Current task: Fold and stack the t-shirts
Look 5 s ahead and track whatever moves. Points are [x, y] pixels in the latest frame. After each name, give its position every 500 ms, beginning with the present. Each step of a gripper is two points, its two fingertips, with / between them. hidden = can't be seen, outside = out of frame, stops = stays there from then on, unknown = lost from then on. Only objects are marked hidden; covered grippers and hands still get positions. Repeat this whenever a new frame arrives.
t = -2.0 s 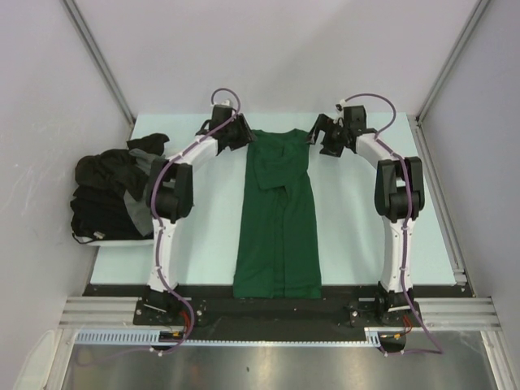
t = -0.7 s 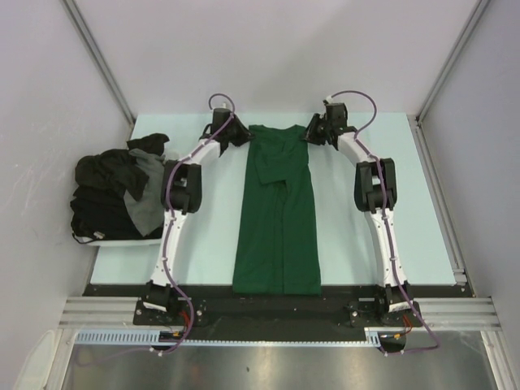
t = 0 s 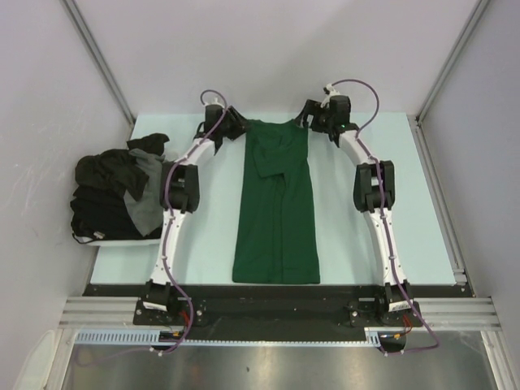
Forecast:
robot's left gripper: [245, 130]/[252, 123] [217, 85]/[235, 77] [203, 182]/[222, 175] [201, 205]/[222, 197] [206, 241]/[227, 232] [215, 261]/[233, 251] [214, 264]/[232, 254] [213, 263]/[231, 253] [218, 265]/[234, 256] [229, 271]/[245, 264] [227, 275]/[242, 270]
robot's right gripper: [295, 121]/[312, 125] [323, 80]/[346, 84] [341, 154]/[366, 163] [342, 194]/[364, 206] [314, 240]/[333, 253] [313, 258]/[329, 268] [313, 266]/[331, 277] [313, 265]/[332, 275] [314, 262]/[332, 269] [311, 273]/[324, 280] [310, 276]/[320, 281]

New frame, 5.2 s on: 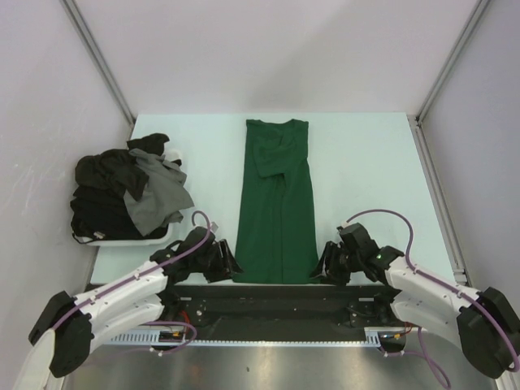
dark green t-shirt: [276, 206] [276, 206] [277, 195] [277, 179] [277, 174] stops
robot's left gripper: [230, 277]/[242, 272] [238, 276]/[238, 276] [245, 245]/[245, 245] [246, 197]/[246, 197] [248, 184]/[248, 184] [248, 175]/[248, 175] [245, 172]/[250, 171] [229, 155]/[253, 150] [233, 209]/[253, 200] [234, 213]/[254, 204] [233, 208]/[253, 200]
robot's right gripper: [310, 277]/[319, 282] [315, 281]/[315, 281] [309, 245]/[309, 245] [307, 199]/[307, 199] [305, 183]/[305, 183] [303, 171]/[303, 171] [301, 170]/[303, 171] [288, 150]/[302, 157] [264, 189]/[277, 194] [272, 155]/[282, 162] [285, 146]/[300, 153]

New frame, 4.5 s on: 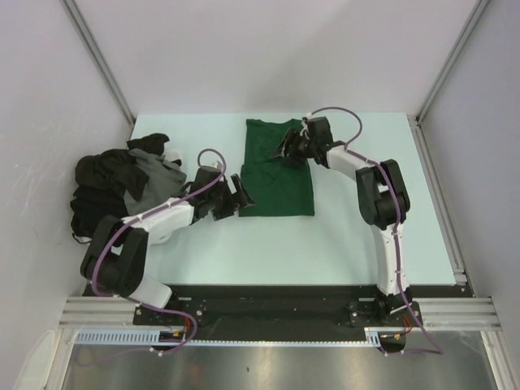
dark green t-shirt: [277, 171] [277, 171] [277, 171] [277, 171] [277, 171] [279, 192] [280, 202] [280, 198] [281, 191] [282, 187] [282, 185]
robot's left gripper: [234, 213]/[254, 203] [233, 209]/[253, 201] [235, 211]/[253, 203] [235, 218]/[249, 212] [241, 215]/[247, 212] [241, 234]/[241, 234] [236, 253]/[236, 253] [240, 210]/[240, 210] [245, 178]/[245, 178] [251, 167]/[251, 167] [231, 145]/[253, 135]
robot's right gripper: [271, 158]/[281, 164] [284, 149]/[297, 156] [306, 199]/[321, 208] [303, 213]/[318, 220] [305, 211]/[310, 214] [316, 234]/[316, 234] [320, 254]/[320, 254] [324, 210]/[324, 210] [322, 179]/[322, 179] [317, 168]/[317, 168] [304, 136]/[322, 146]

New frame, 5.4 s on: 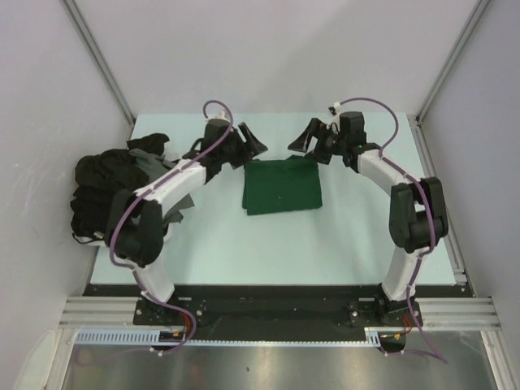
robot's left gripper: [251, 158]/[265, 148] [255, 163]/[263, 157] [239, 134]/[258, 123] [208, 187]/[231, 178] [203, 210]/[227, 201] stops
robot's right gripper: [290, 147]/[305, 156] [299, 145]/[308, 153] [307, 113]/[322, 123] [299, 191]/[322, 195] [314, 194]/[338, 202] [310, 170]/[332, 180] [290, 161]/[313, 167] [310, 164]/[330, 172] [304, 176]/[323, 183] [303, 179]/[319, 186] [308, 185]/[308, 185]

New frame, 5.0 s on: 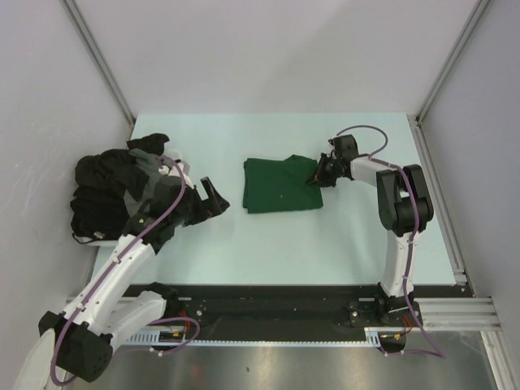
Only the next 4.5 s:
dark green t-shirt: [282, 184] [318, 169] [354, 154] [377, 143] stops
robot's left gripper: [204, 213]/[227, 204] [203, 205]/[228, 197] [201, 179]/[228, 169] [207, 179]/[233, 169] [213, 177]/[238, 166] [203, 172]/[230, 165] [199, 190]/[224, 184] [198, 194]/[223, 187] [197, 192]/[223, 185] [190, 175]/[216, 164]
robot's right gripper: [308, 185]/[308, 185] [332, 162]/[332, 162] [390, 146]/[390, 146] [403, 146]/[403, 146] [395, 140]/[416, 145] [411, 80]/[443, 87] [377, 177]/[398, 192] [369, 169]/[389, 183] [366, 168]/[387, 182] [335, 174]/[357, 183]

